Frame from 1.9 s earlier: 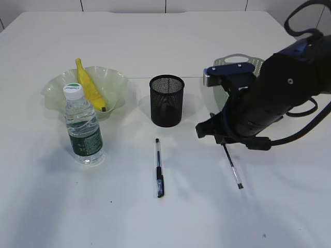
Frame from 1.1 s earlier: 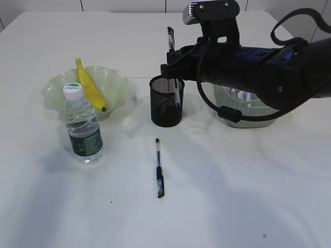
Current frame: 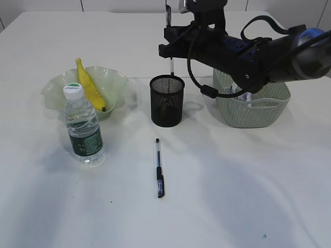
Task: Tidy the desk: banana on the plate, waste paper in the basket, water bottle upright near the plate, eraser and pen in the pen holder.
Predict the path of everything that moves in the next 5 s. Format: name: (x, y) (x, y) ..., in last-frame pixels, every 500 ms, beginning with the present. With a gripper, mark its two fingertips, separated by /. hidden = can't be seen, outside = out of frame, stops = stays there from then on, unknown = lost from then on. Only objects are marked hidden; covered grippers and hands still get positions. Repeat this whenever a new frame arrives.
clear pen with black cap: (170, 42) (168, 57) (168, 66) (168, 75) (163, 88) (161, 92) stops
robot's right gripper: (171, 31)/(173, 31) (169, 47)/(171, 47) (170, 54)/(171, 54) (169, 66)/(171, 66) (168, 68)/(174, 67) (170, 71)/(178, 69) (190, 51)/(199, 49) (214, 60)/(224, 58) (207, 110)/(218, 109) (203, 130)/(215, 128) (179, 135)/(192, 133)

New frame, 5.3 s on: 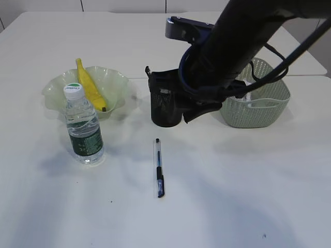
robot's right gripper: (172, 119)/(185, 119) (165, 117)/(178, 117) (154, 129)/(166, 129) (147, 134)/(158, 134) (149, 135)/(159, 136) (150, 135)/(160, 136) (149, 132)/(159, 132) (141, 102)/(152, 103) (165, 125)/(178, 124) (158, 156)/(176, 154) (148, 178)/(167, 174)

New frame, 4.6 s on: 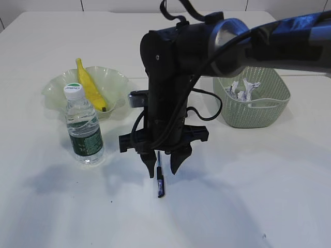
clear pen with dark blue grip: (159, 168) (159, 168) (159, 168) (159, 168) (160, 168) (158, 170) (149, 135) (175, 104) (196, 84) (195, 92) (191, 100)
robot's left gripper: outside outside outside outside outside outside outside outside outside outside/(12, 140) (44, 123)/(61, 137)
robot's right gripper: (153, 169)/(172, 166) (150, 176)/(168, 173) (151, 183)/(168, 180) (153, 190)/(171, 186) (159, 189)/(166, 188) (163, 190)/(166, 189) (162, 161)/(165, 159) (184, 134)/(187, 132) (229, 111)/(233, 109) (222, 126)/(224, 123) (220, 128)/(223, 125)

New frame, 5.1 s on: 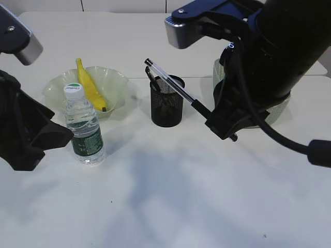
clear pen with dark blue grip: (191, 100) (173, 73) (170, 72) (169, 72) (167, 75) (163, 82) stops
robot's left gripper: (50, 120)/(66, 137) (85, 83)/(98, 109) (111, 31)/(122, 65) (142, 33)/(141, 70) (162, 59)/(153, 98) (159, 65)/(146, 99) (153, 61)/(142, 85) (170, 70)/(160, 90) (166, 66)/(157, 84) (163, 71)/(161, 75) (162, 71)/(161, 75)
robot's right gripper: (220, 128)/(223, 125) (207, 108)/(210, 105) (199, 106)/(202, 103) (199, 106)/(202, 103) (196, 107)/(199, 104) (192, 110)/(195, 107) (191, 110)/(194, 108) (191, 110)/(194, 108) (192, 110)/(194, 108) (192, 110)/(194, 108) (195, 108)/(198, 106)

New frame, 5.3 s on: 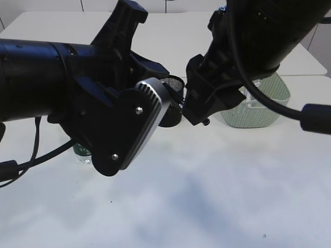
clear pen with dark blue grip: (163, 84) (161, 82) (161, 82) (167, 84) (176, 87) (183, 80) (190, 56) (194, 36) (202, 36) (196, 36) (186, 42)
robot's left gripper: (162, 71)/(161, 75) (162, 71)/(160, 75) (159, 70)/(157, 74) (159, 74)/(158, 78) (168, 98)/(168, 102) (186, 81)/(188, 85) (197, 43)/(200, 45) (202, 42)/(205, 43) (213, 38)/(215, 39) (205, 31)/(208, 32) (191, 43)/(194, 43)
robot's right gripper: (192, 113)/(209, 98) (196, 104)/(222, 78) (245, 107)/(272, 79) (309, 105)/outside (312, 110)/outside (319, 107)/outside (319, 106)/outside (318, 105)/outside (318, 103)/outside stops

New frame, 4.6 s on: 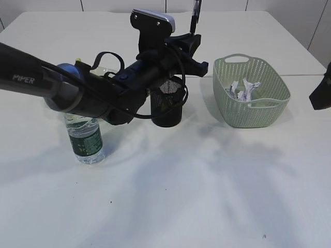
clear pen with dark blue grip: (192, 36) (184, 45) (181, 51) (178, 57) (175, 63) (174, 68) (175, 71) (170, 91) (169, 89) stops
robot's left gripper: (201, 35)/(203, 36) (190, 44)/(192, 45) (190, 52)/(192, 52) (185, 53)/(187, 54) (182, 65)/(184, 65) (182, 70)/(184, 70) (180, 69)/(186, 70) (179, 69)/(187, 71) (179, 66)/(187, 67) (177, 52)/(189, 54) (174, 27)/(186, 28)

